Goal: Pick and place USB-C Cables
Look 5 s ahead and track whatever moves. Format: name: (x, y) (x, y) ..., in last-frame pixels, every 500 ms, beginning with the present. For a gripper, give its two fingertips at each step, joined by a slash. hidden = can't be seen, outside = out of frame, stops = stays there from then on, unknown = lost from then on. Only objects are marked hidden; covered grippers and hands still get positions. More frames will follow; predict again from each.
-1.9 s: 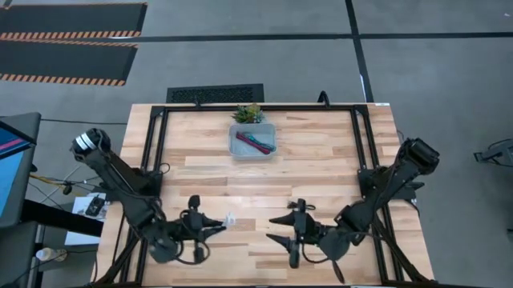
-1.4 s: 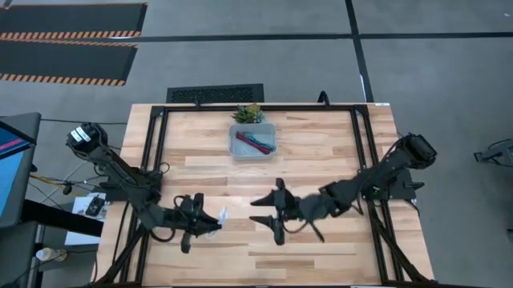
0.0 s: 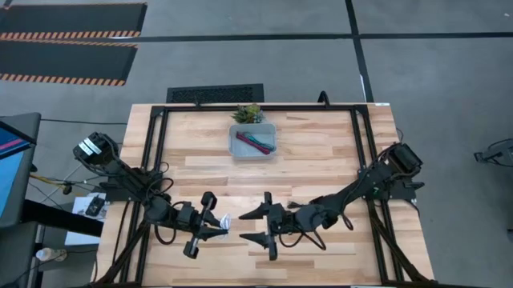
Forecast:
white coiled cable: (225, 223) (225, 223) (230, 217) (231, 218) (237, 216) (240, 213) (243, 200) (248, 181) (253, 162) (258, 141) hidden
robot's left gripper: (229, 230)/(228, 231) (230, 229)/(229, 230) (234, 223)/(233, 224) (230, 226)/(230, 227) (243, 220)/(243, 222) (243, 217)/(243, 218) (244, 212)/(244, 215) (239, 217)/(238, 231) (236, 219)/(237, 231) (236, 219)/(237, 232) (238, 216)/(239, 228)
robot's right gripper: (239, 235)/(239, 217) (236, 229)/(236, 211) (236, 235)/(235, 210) (234, 229)/(235, 206) (233, 228)/(233, 204) (234, 219)/(235, 208) (235, 210)/(235, 210) (241, 197)/(241, 197) (251, 163)/(251, 163) (255, 144)/(255, 144) (260, 132)/(260, 132)

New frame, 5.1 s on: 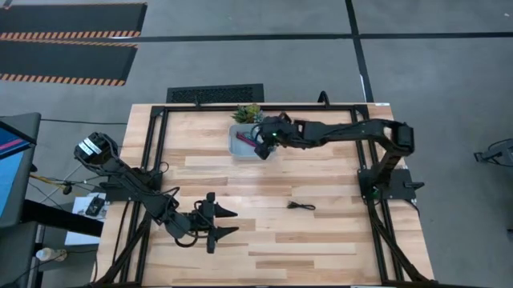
robot's right gripper: (259, 134)/(259, 134) (256, 137)/(256, 137) (252, 142)/(252, 142) (254, 146)/(254, 146) (257, 148)/(257, 148) (256, 148)/(257, 148) (257, 147)/(257, 147) (256, 148)/(257, 147) (256, 150)/(257, 148) (256, 154)/(259, 144) (248, 143)/(252, 132)

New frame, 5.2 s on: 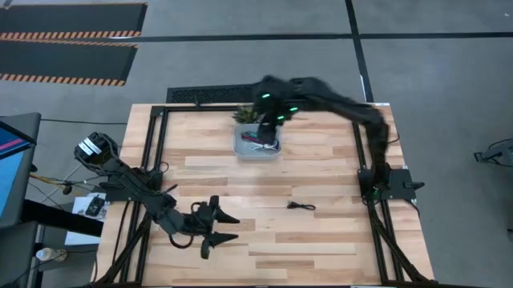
robot's left gripper: (240, 223)/(239, 235) (235, 187)/(229, 201) (262, 211)/(252, 231) (249, 217)/(240, 240) (249, 214)/(240, 237) (248, 211)/(240, 235) (244, 208)/(235, 232) (259, 211)/(250, 226) (255, 214)/(252, 226) (253, 194)/(254, 205) (277, 196)/(277, 207)
robot's right gripper: (256, 136)/(261, 125) (262, 188)/(261, 165) (232, 255)/(237, 229) (230, 272)/(231, 250) (228, 270)/(227, 247) (226, 268)/(226, 246) (251, 258)/(255, 232) (299, 247)/(301, 223) (300, 256)/(305, 237) (280, 282)/(282, 261) (285, 286)/(285, 268)

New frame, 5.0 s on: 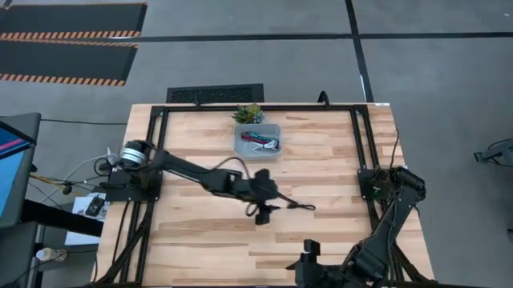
black coiled cable: (301, 206) (311, 209) (312, 207) (310, 209) (290, 211) (252, 201) (233, 191) (232, 186) (235, 186) (241, 180) (243, 171)
robot's left gripper: (277, 196)/(277, 207) (299, 201)/(297, 212) (295, 200)/(294, 209) (293, 204)/(293, 205) (275, 207)/(274, 208) (237, 199)/(237, 200) (227, 188)/(228, 190) (227, 188)/(228, 190) (230, 187)/(231, 189) (237, 186)/(237, 188) (238, 166)/(238, 169)
robot's right gripper: (285, 286)/(285, 268) outside/(289, 272) outside/(289, 272) outside/(288, 270) (282, 286)/(283, 267) (284, 266)/(286, 248) (311, 209)/(317, 191) (329, 186)/(333, 174) (290, 186)/(291, 175) (273, 176)/(273, 164) (270, 170)/(270, 157)

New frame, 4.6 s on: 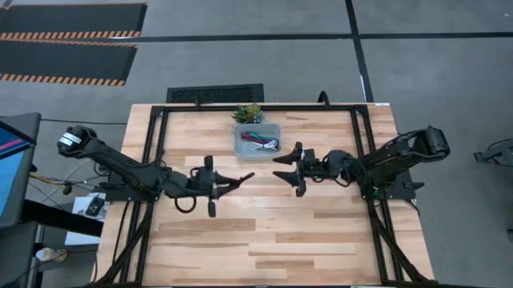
black coiled cable: (242, 179) (243, 168) (245, 158) (249, 153) (255, 157) (256, 156) (257, 154) (260, 155) (263, 155) (263, 157) (258, 143)
robot's left gripper: (238, 183)/(239, 185) (239, 165)/(239, 167) (240, 156)/(240, 158) (245, 157)/(245, 159) (254, 159)/(254, 161) (254, 159)/(254, 161) (254, 158)/(254, 160) (260, 160)/(260, 162) (260, 159)/(260, 161) (260, 156)/(260, 159) (245, 163)/(246, 172)
robot's right gripper: (273, 173)/(273, 160) (267, 168)/(268, 155) (257, 162)/(258, 148) (256, 163)/(257, 149) (256, 165)/(256, 150) (256, 161)/(256, 147) (256, 159)/(257, 145) (255, 160)/(256, 146) (255, 157)/(256, 148) (256, 154)/(256, 153) (254, 144)/(254, 143)

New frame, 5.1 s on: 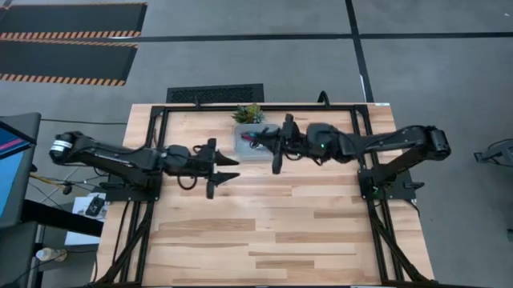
robot's left gripper: (240, 164)/(241, 173) (229, 172)/(230, 182) (229, 176)/(229, 185) (228, 177)/(228, 186) (227, 180)/(227, 190) (227, 179)/(227, 189) (227, 179)/(226, 189) (227, 179)/(227, 188) (195, 155)/(194, 165) (186, 161)/(185, 169) (193, 170)/(191, 178)
robot's right gripper: (254, 138)/(254, 137) (264, 124)/(265, 124) (263, 131)/(264, 131) (263, 135)/(263, 134) (265, 141)/(265, 140) (265, 142)/(265, 140) (264, 146)/(265, 140) (262, 141)/(263, 129) (270, 135)/(272, 121) (294, 148)/(297, 135) (307, 154)/(309, 144)

